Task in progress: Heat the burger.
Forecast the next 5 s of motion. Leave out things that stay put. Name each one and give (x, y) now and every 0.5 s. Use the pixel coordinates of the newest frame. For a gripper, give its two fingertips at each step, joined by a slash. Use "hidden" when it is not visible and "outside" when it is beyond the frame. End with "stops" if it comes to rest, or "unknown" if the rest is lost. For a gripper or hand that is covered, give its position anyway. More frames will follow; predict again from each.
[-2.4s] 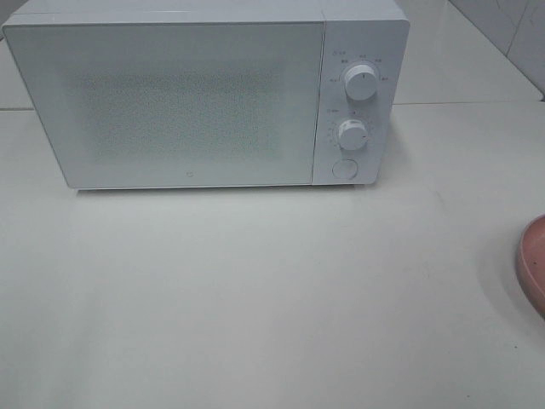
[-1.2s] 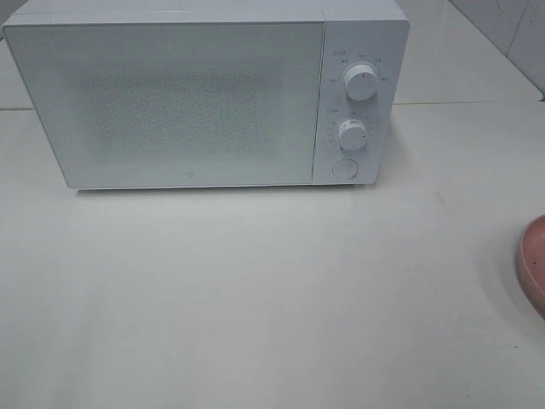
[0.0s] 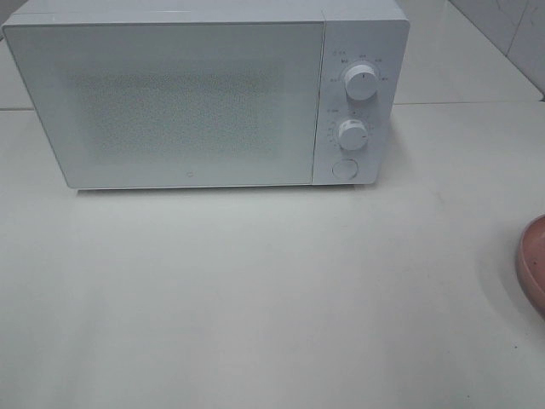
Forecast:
black robot gripper: outside outside (518, 82)/(522, 80) (466, 126)/(471, 124) (418, 144)/(423, 142) (391, 157)/(396, 155) (383, 163)/(387, 163) (395, 175)/(398, 179) (396, 188)/(398, 193) (388, 197)/(389, 202) (373, 188)/(374, 193)

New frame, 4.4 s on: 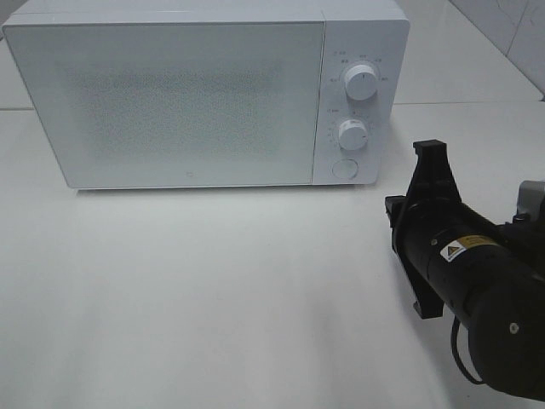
white microwave door: (175, 106) (175, 106) (175, 106) (175, 106) (175, 106) (175, 106) (175, 106) (175, 106) (175, 106) (173, 116) (132, 170)
black robot gripper: (391, 199)/(392, 204) (375, 189)/(376, 194) (365, 182)/(366, 187) (355, 175)/(356, 180) (350, 170)/(351, 175) (348, 167)/(349, 172) (346, 165)/(347, 170) (344, 165)/(345, 170) stops

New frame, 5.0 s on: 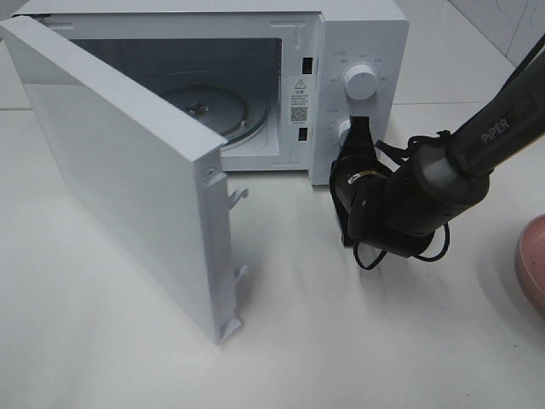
white microwave door: (132, 170) (75, 200) (66, 204) (58, 207) stops
black robot gripper: (341, 164)/(341, 170) (341, 164)/(341, 169) (347, 179)/(349, 183) (353, 194)/(356, 198) (370, 219)/(380, 221) (430, 254)/(461, 251) (513, 264)/(535, 256) (522, 264)/(543, 255) (511, 279)/(543, 269) (500, 298)/(543, 287) (499, 308)/(543, 296)

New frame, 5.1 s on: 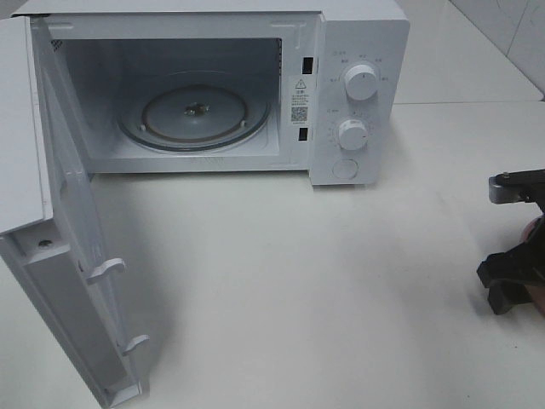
pink plate: (543, 268) (543, 268) (543, 268) (543, 267) (543, 266) hidden hidden (543, 252) (543, 248) (543, 253) (516, 257)
black robot gripper: (499, 310)/(543, 297) (515, 308)/(543, 298) (531, 302)/(538, 298) (531, 303)/(539, 299) (536, 307)/(543, 301) (541, 307)/(543, 301) (543, 307)/(543, 300) (543, 306)/(543, 298) (543, 306)/(543, 297) (531, 313)/(536, 301) (509, 312)/(513, 300)

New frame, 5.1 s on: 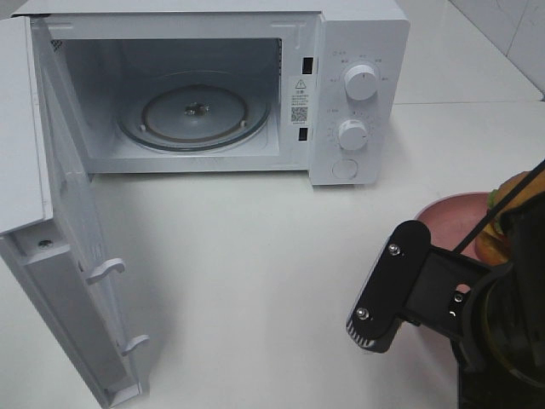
pink plate: (509, 257) (464, 246) (416, 230) (367, 238) (316, 229) (286, 209) (291, 209) (292, 204) (294, 199) (288, 201) (265, 194)
burger: (533, 227) (487, 211) (427, 190) (362, 188) (312, 173) (279, 154) (276, 158) (279, 154) (281, 150) (276, 152) (257, 146)
black robot gripper: (504, 311)/(508, 299) (477, 293)/(480, 281) (448, 274)/(449, 262) (410, 279)/(410, 267) (374, 266)/(373, 253) (355, 238)/(354, 226) (368, 230)/(366, 217) (373, 223)/(371, 210) (377, 216)/(375, 204) (369, 217)/(367, 205) (335, 210)/(334, 199)

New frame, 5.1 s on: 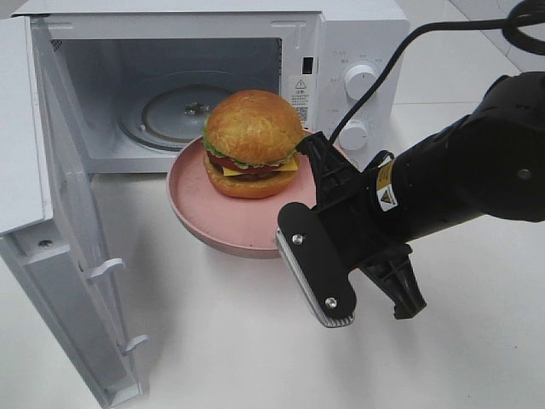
pink plate: (259, 192) (220, 186) (209, 177) (189, 155) (191, 140) (200, 130) (194, 118) (193, 110) (192, 107) (190, 110) (189, 112)
burger: (253, 144) (214, 137) (207, 137) (190, 114) (193, 99) (200, 91) (195, 81) (195, 76) (195, 75) (193, 79) (192, 82)
black robot gripper: (327, 208)/(325, 196) (280, 199)/(278, 187) (252, 193)/(250, 182) (228, 171)/(227, 161) (219, 156)/(218, 147) (213, 149)/(212, 140) (205, 138)/(204, 129) (202, 131)/(201, 122) (198, 127)/(198, 118) (196, 130)/(195, 119) (194, 132)/(193, 120)

